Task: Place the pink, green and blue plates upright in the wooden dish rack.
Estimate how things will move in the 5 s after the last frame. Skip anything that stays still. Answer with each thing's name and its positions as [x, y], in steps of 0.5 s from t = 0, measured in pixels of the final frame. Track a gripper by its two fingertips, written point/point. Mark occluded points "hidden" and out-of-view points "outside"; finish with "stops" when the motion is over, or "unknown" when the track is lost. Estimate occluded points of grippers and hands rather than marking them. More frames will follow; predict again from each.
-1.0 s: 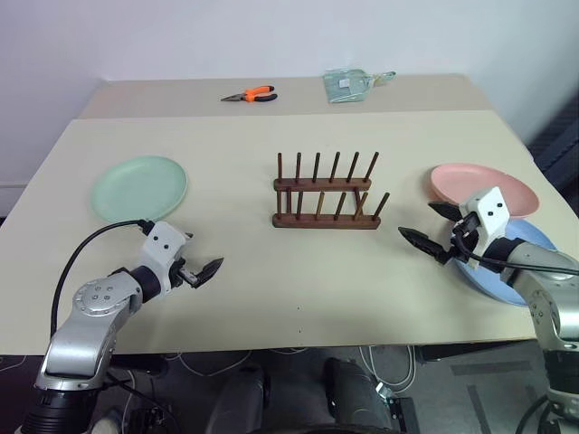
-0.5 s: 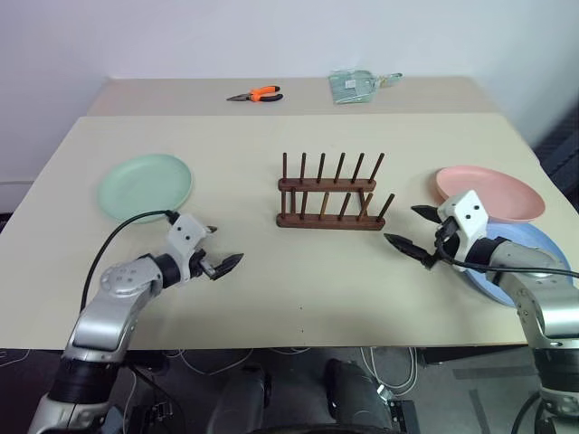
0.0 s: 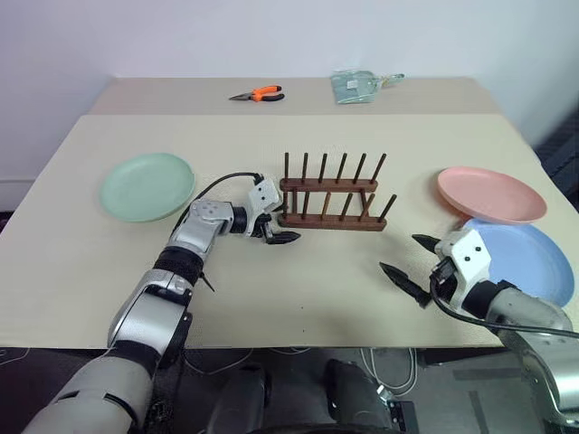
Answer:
wooden dish rack: [334, 197] [340, 209] [344, 219] [344, 211] [345, 198] stops
pink plate: [492, 194] [492, 194] [491, 194] [488, 194] [488, 194] [489, 189] [493, 176] [431, 105] [403, 157] [398, 168] [403, 169]
green plate: [147, 188] [147, 188] [147, 188] [147, 188] [147, 188] [147, 188] [147, 188] [152, 186] [148, 187] [143, 189] [170, 174]
left gripper: [301, 235]/[286, 209] [305, 250]/[294, 234] [305, 257]/[297, 243] [308, 250]/[300, 238] [308, 242]/[300, 232] [318, 259]/[311, 248] [322, 259]/[315, 248] [309, 250]/[303, 238] [311, 255]/[300, 238] [161, 185]/[138, 177] [148, 203]/[144, 193]
right gripper: [379, 262]/[412, 236] [396, 275]/[428, 246] [394, 268]/[417, 246] [384, 250]/[398, 240] [405, 228]/[418, 218] [478, 212]/[494, 190] [498, 214]/[505, 205] [421, 135]/[438, 132] [397, 164]/[425, 158] [414, 128]/[456, 95] [301, 222]/[319, 184]

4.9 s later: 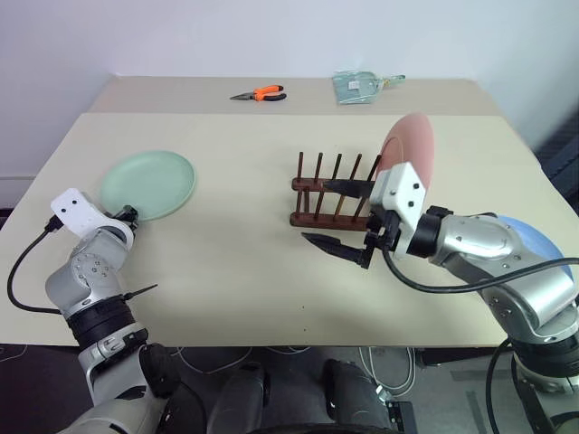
pink plate: [404, 169] [400, 168] [398, 167] [398, 167] [394, 167] [392, 166] [394, 168] [397, 168] [397, 168] [394, 168] [391, 167]
green plate: [148, 185] [257, 129] [309, 112] [325, 110] [341, 123] [350, 153] [350, 165] [352, 167] [352, 166] [349, 166] [346, 166]
blue plate: [519, 262] [512, 260] [509, 259] [511, 260] [507, 258] [506, 257] [509, 258] [517, 250] [496, 194] [401, 157] [306, 119]
left gripper: [132, 220]/[128, 207] [210, 138]/[207, 138] [248, 97]/[243, 100] [251, 149]/[236, 144] [268, 229]/[248, 214] [285, 246]/[267, 228] [301, 259]/[285, 238] [306, 263]/[291, 241] [299, 259]/[283, 238] [278, 247]/[262, 228] [258, 235]/[240, 218]
right gripper: [301, 233]/[322, 184] [301, 176]/[308, 187] [301, 163]/[305, 182] [313, 141]/[327, 144] [333, 118]/[352, 119] [347, 107]/[374, 98] [421, 217]/[458, 200] [462, 251]/[482, 234] [458, 193]/[466, 180] [383, 133]/[393, 126] [308, 72]/[320, 72]

